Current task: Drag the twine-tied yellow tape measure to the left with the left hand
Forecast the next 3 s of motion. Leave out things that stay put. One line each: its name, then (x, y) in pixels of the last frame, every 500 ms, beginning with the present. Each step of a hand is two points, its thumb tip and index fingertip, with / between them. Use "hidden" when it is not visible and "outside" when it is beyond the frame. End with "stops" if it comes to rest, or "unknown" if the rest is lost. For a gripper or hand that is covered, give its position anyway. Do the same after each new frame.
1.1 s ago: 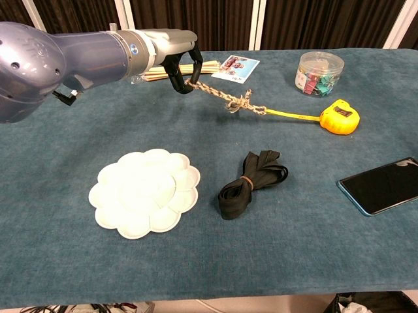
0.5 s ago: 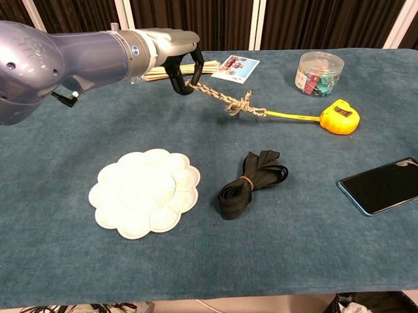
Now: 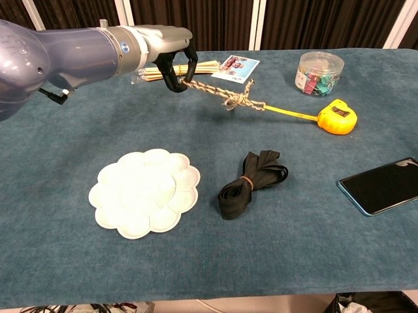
yellow tape measure: (334, 117) (297, 117) (246, 118) (177, 119) (133, 121) (122, 122) (122, 122)
knotted twine: (230, 96) (195, 80) (135, 81) (60, 86) (24, 95) (47, 110) (84, 121)
robot hand with black fingers: (184, 87)/(187, 80) (146, 63)/(151, 55) (84, 65)/(88, 57) (7, 67)/(10, 59) outside outside (69, 89)/(101, 43)

